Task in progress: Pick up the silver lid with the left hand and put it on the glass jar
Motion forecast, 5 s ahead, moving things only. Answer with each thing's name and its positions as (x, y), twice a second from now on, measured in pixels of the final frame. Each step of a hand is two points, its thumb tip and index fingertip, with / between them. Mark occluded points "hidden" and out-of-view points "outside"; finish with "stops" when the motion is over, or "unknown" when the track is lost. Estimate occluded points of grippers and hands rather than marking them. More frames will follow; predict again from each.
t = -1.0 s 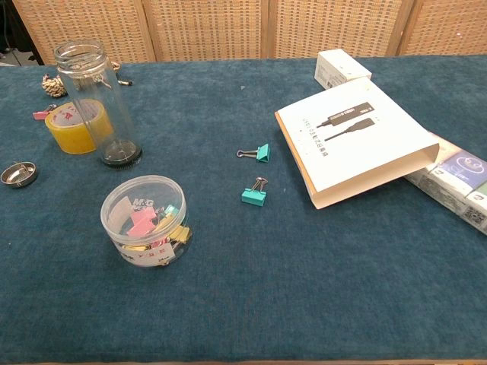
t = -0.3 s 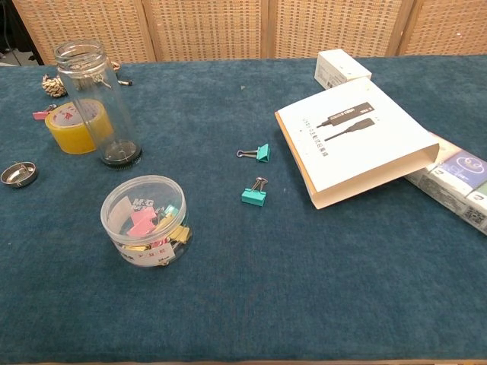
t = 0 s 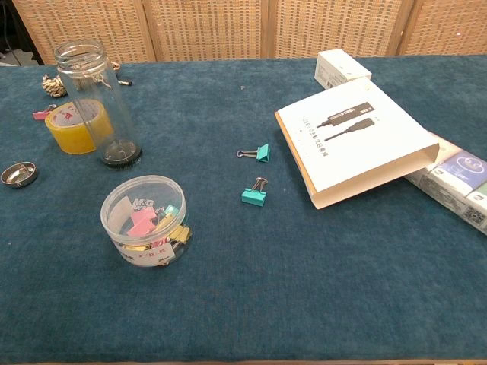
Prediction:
silver metal lid: (19, 175) (19, 175) (19, 175) (19, 175) (19, 175) (18, 175) (14, 172) (9, 142) (23, 79) (57, 38) (76, 44)
left hand: outside outside outside (2, 156)/(6, 143) (10, 169)/(17, 157) (9, 167)/(16, 160) (6, 161)/(10, 157) (2, 130)/(4, 127) (16, 63)/(18, 60) (47, 20)/(52, 17) (66, 27)/(72, 24)

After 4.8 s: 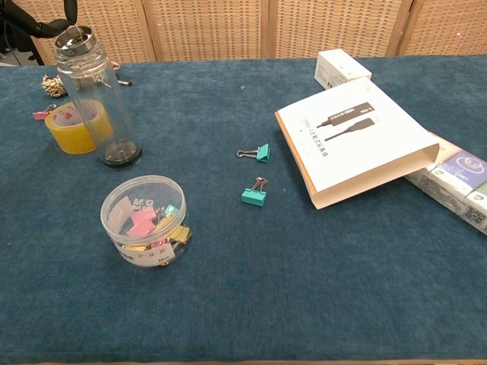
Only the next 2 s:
silver metal lid: (75, 41) (76, 48) (79, 56) (81, 62) (81, 62)
left hand: (66, 24)/(72, 21) (67, 30)/(72, 28) (62, 31)/(77, 17) (59, 31)/(81, 8) outside

